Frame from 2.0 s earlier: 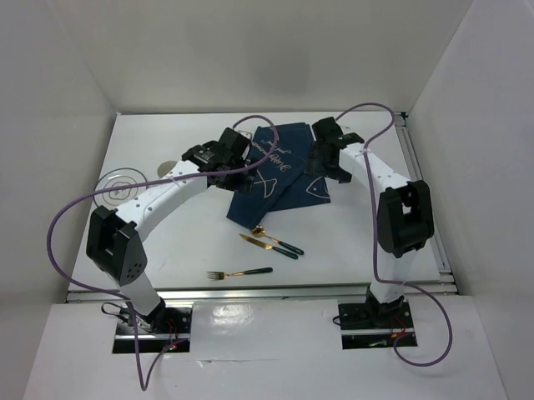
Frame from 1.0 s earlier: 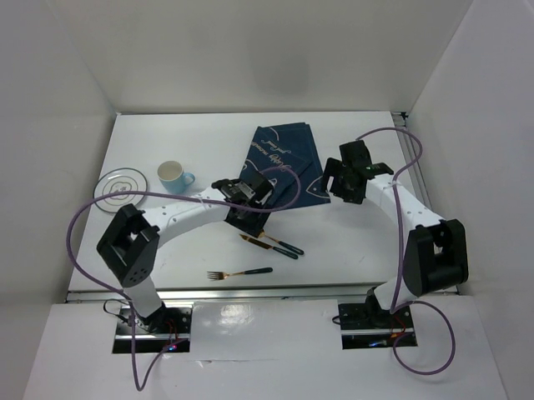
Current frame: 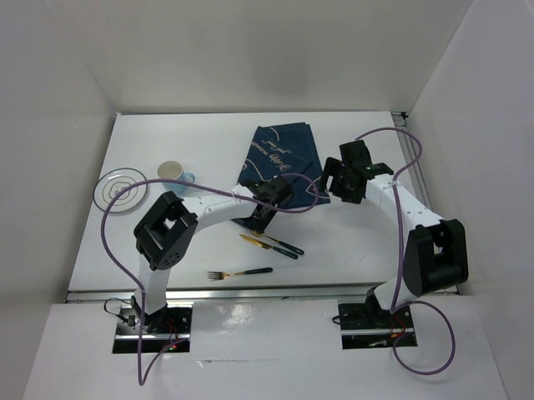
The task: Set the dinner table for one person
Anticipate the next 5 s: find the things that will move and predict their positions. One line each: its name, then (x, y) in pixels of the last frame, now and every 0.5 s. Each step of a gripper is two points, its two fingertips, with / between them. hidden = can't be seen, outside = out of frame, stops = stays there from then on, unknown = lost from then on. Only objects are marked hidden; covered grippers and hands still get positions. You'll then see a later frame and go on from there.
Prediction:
navy blue placemat: (280, 173) (280, 172) (280, 171) (280, 170) (280, 167) (299, 161) (311, 174) (313, 173) (313, 173) (315, 174) (286, 144)
robot's left gripper: (245, 222)/(255, 229) (249, 224)/(250, 225) (252, 212)/(252, 212) (250, 195)/(250, 195) (246, 186)/(246, 186) (221, 137)/(221, 137) (265, 214)/(281, 221) (263, 214)/(276, 230) (263, 212)/(272, 227) (273, 196)/(273, 196) (224, 156)/(224, 156)
robot's right gripper: (320, 191)/(343, 199) (320, 191)/(343, 199) (317, 200)/(340, 209) (313, 195)/(325, 202) (321, 190)/(321, 190) (332, 149)/(332, 149) (339, 189)/(339, 189) (343, 194)/(343, 194) (343, 194)/(343, 194) (344, 193)/(344, 193) (350, 179)/(350, 179)

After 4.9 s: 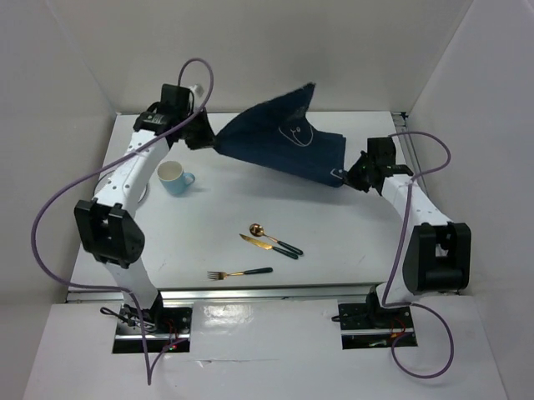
navy blue placemat: (285, 139) (286, 156) (285, 101) (277, 132) (278, 108) (275, 149) (274, 167) (274, 167) (274, 177) (274, 182) (274, 183)
robot's left gripper: (221, 145)/(221, 145) (234, 143)/(234, 143) (205, 97)/(205, 97) (196, 90)/(196, 90) (201, 88)/(201, 88) (202, 169)/(212, 156) (225, 159)/(225, 159) (229, 178)/(229, 178) (226, 200)/(226, 200) (222, 211)/(222, 211) (216, 173)/(223, 172)
robot's right gripper: (346, 181)/(346, 181) (355, 165)/(355, 165) (367, 85)/(367, 85) (359, 81)/(359, 81) (353, 70)/(353, 70) (335, 155)/(345, 162) (341, 184)/(344, 187) (323, 180)/(323, 180) (325, 205)/(325, 205) (328, 213)/(328, 213) (333, 184)/(335, 185)

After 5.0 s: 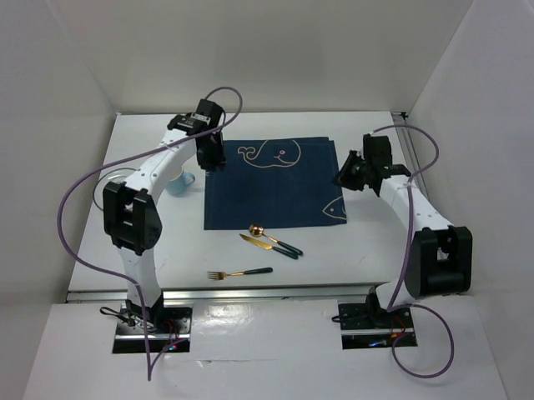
light blue mug: (174, 178) (174, 178) (174, 178) (175, 178) (186, 171) (255, 173) (268, 186) (274, 189) (274, 189) (273, 188) (272, 181)
robot's left gripper: (214, 170)/(221, 169) (144, 167)/(162, 159) (173, 168)/(191, 161) (179, 172)/(187, 169) (194, 165)/(194, 165) (272, 169)/(272, 169) (278, 186)/(278, 186) (274, 183)/(287, 187) (189, 143)/(208, 140) (170, 163)/(189, 159) (170, 164)/(189, 159)
robot's right gripper: (333, 181)/(335, 183) (328, 178)/(339, 184) (318, 178)/(331, 183) (318, 178)/(331, 183) (318, 177)/(331, 183) (324, 179)/(338, 185) (342, 184)/(356, 191) (338, 184)/(352, 190) (288, 170)/(307, 174) (279, 180)/(287, 181) (285, 172)/(285, 172)

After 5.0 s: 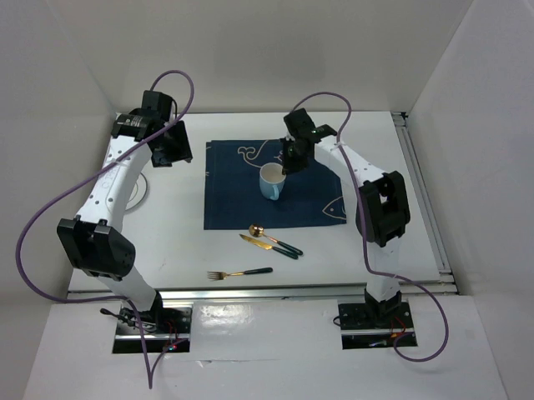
light blue mug: (272, 181) (314, 135) (324, 142) stops
robot's left gripper: (170, 164)/(189, 159) (159, 168)/(178, 162) (156, 183)/(179, 175) (146, 200)/(170, 186) (127, 210)/(145, 190) (123, 217)/(132, 197) (129, 217)/(133, 197) (132, 209)/(135, 194) (151, 197)/(159, 183) (129, 173)/(141, 159) (139, 189)/(153, 176)
robot's right gripper: (285, 172)/(285, 172) (328, 130)/(328, 130) (338, 139)/(338, 139) (323, 136)/(339, 142) (322, 121)/(347, 130) (336, 133)/(361, 142) (335, 141)/(361, 151) (334, 143)/(359, 152) stops

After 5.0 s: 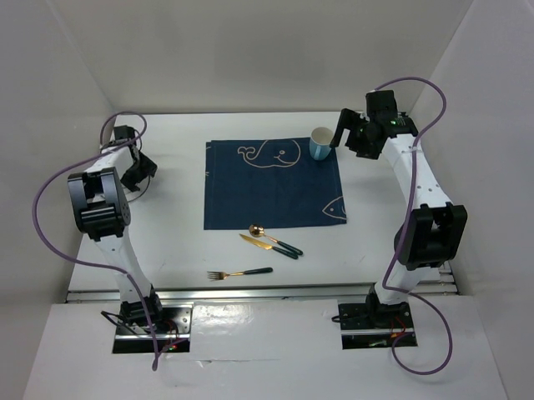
white plate: (124, 182) (159, 190) (160, 190) (160, 190) (161, 189) (161, 180) (184, 163) (255, 166) (275, 178) (271, 180) (271, 180)
robot's left gripper: (140, 189)/(153, 176) (177, 183)/(193, 173) (143, 174)/(160, 157) (157, 228)/(166, 207) (152, 221)/(158, 202) (151, 200)/(151, 200) (159, 166)/(159, 166) (238, 172)/(238, 172) (251, 181)/(251, 181) (231, 182)/(251, 173) (166, 155)/(190, 142)
robot's right gripper: (331, 145)/(356, 154) (329, 146)/(354, 155) (329, 154)/(354, 162) (328, 163)/(354, 171) (331, 160)/(357, 169) (331, 160)/(357, 169) (331, 160)/(357, 169) (333, 158)/(359, 167) (338, 161)/(365, 169) (308, 184)/(334, 186) (249, 273)/(264, 253)

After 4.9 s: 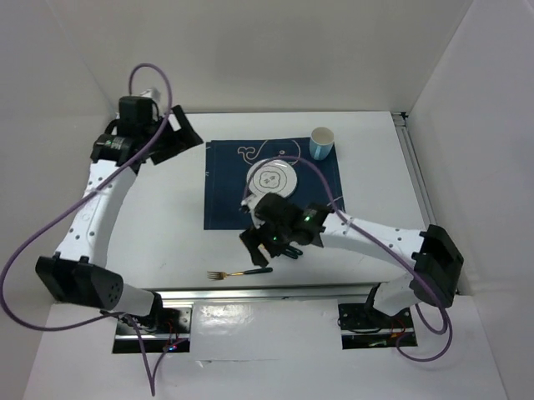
gold fork with dark handle: (239, 273) (239, 273) (237, 261) (226, 211) (223, 183) stops
robot's left gripper: (178, 153)/(203, 141) (157, 164)/(182, 150) (150, 164)/(175, 149) (141, 144)/(165, 128) (146, 151)/(170, 136) (147, 154)/(171, 139) (149, 155)/(174, 141) (152, 162)/(176, 148) (155, 168)/(179, 154) stops
robot's right gripper: (254, 262)/(272, 245) (248, 281)/(258, 263) (250, 268)/(250, 268) (228, 191)/(230, 191) (223, 194)/(225, 195) (223, 191)/(231, 192) (233, 185)/(251, 185) (279, 243)/(294, 238) (278, 248)/(287, 244) (273, 253)/(283, 248) (273, 261)/(276, 259)

